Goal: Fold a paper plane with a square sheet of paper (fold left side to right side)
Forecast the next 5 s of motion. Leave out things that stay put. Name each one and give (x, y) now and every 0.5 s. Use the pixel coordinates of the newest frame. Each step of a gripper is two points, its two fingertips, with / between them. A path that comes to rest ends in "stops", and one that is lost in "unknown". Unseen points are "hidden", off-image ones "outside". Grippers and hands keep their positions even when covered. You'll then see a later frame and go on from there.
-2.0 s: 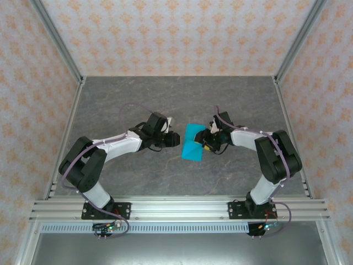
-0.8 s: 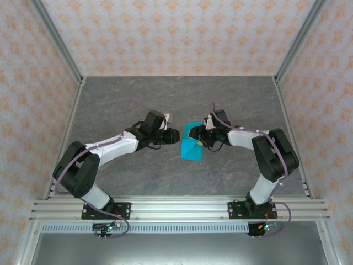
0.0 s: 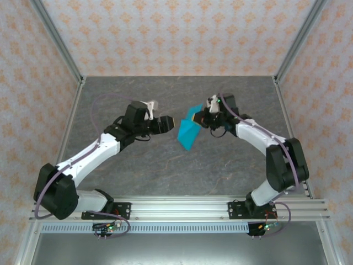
blue paper sheet: (190, 126) (191, 80) (186, 78) (183, 82) (181, 100) (173, 125) (171, 140) (177, 144) stops
robot's left gripper: (162, 125)/(173, 123) (170, 92)/(177, 88) (177, 85)/(178, 81) (177, 82)/(177, 82) (181, 108)/(181, 108) (170, 128)/(170, 128) (175, 144)/(175, 144) (179, 145)/(185, 149) (172, 130)/(185, 131) (163, 136)/(170, 132) (175, 131)/(179, 129)
robot's right gripper: (192, 120)/(192, 120) (195, 79)/(195, 79) (186, 77)/(186, 77) (185, 76)/(186, 78) (219, 84)/(233, 90) (251, 102)/(271, 112) (252, 104)/(272, 113) (249, 105)/(270, 114) (233, 110)/(254, 115) (189, 139)/(204, 134) (171, 172)/(181, 157)

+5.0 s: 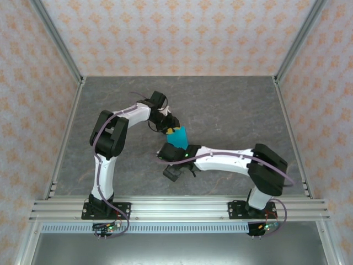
robot's left gripper: (175, 131)/(179, 129) (174, 133)/(179, 131) (174, 133)/(179, 131) (174, 133)/(179, 131) (175, 133)/(179, 131) (171, 126)/(178, 122) (166, 143)/(173, 139) (169, 146)/(175, 142) (167, 146)/(174, 142) (171, 144)/(173, 142) (172, 143)/(172, 143)
robot's right gripper: (171, 172)/(181, 157) (170, 171)/(178, 155) (174, 169)/(179, 153) (172, 162)/(176, 148) (175, 161)/(180, 147) (183, 162)/(189, 147) (183, 160)/(190, 146) (182, 160)/(190, 146) (182, 160)/(190, 146) (182, 162)/(191, 148) (179, 168)/(186, 152)

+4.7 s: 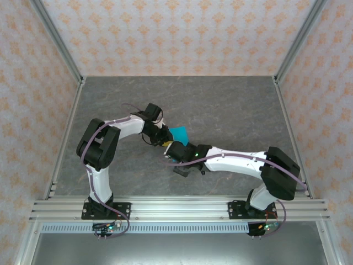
robot's left gripper: (171, 144)/(173, 143) (172, 143)/(172, 143) (172, 143)/(172, 142) (172, 143)/(172, 143) (162, 138)/(168, 134) (179, 130)/(182, 129) (180, 138)/(182, 137) stops
robot's right gripper: (181, 166)/(189, 150) (179, 168)/(185, 152) (175, 164)/(180, 152) (177, 158)/(177, 158) (178, 158)/(178, 158) (176, 158)/(176, 158) (179, 156)/(179, 156) (186, 148)/(186, 148) stops

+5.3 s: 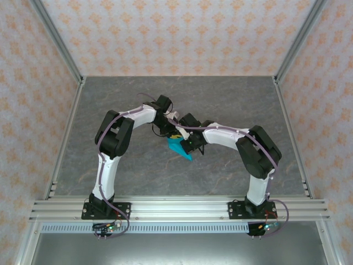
robot's left gripper: (180, 138)/(182, 137) (180, 138)/(182, 137) (180, 138)/(182, 137) (180, 138)/(182, 137) (180, 138)/(182, 137) (180, 138)/(182, 137) (177, 136)/(181, 134) (169, 128)/(173, 126) (173, 142)/(174, 141) (175, 146)/(176, 145) (173, 148)/(174, 148)

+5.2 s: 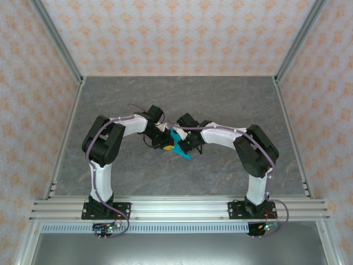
robot's left gripper: (173, 148)/(174, 148) (173, 148)/(174, 148) (174, 146)/(175, 146) (174, 146)/(175, 145) (175, 145)/(176, 144) (175, 144)/(176, 144) (175, 144)/(176, 143) (176, 141)/(178, 141) (179, 146)/(180, 146) (181, 151)/(182, 151) (178, 149)/(179, 149)
robot's right gripper: (184, 147)/(185, 147) (180, 143)/(184, 142) (178, 153)/(182, 152) (179, 153)/(183, 153) (181, 153)/(184, 153) (183, 153)/(186, 153) (185, 154)/(188, 154) stops

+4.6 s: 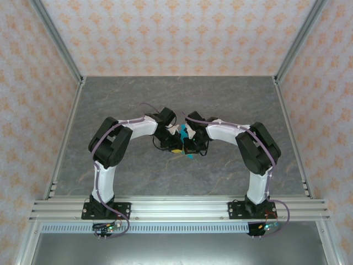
robot's left gripper: (181, 151)/(181, 151) (175, 147)/(176, 146) (163, 138)/(163, 138) (178, 147)/(178, 147) stops

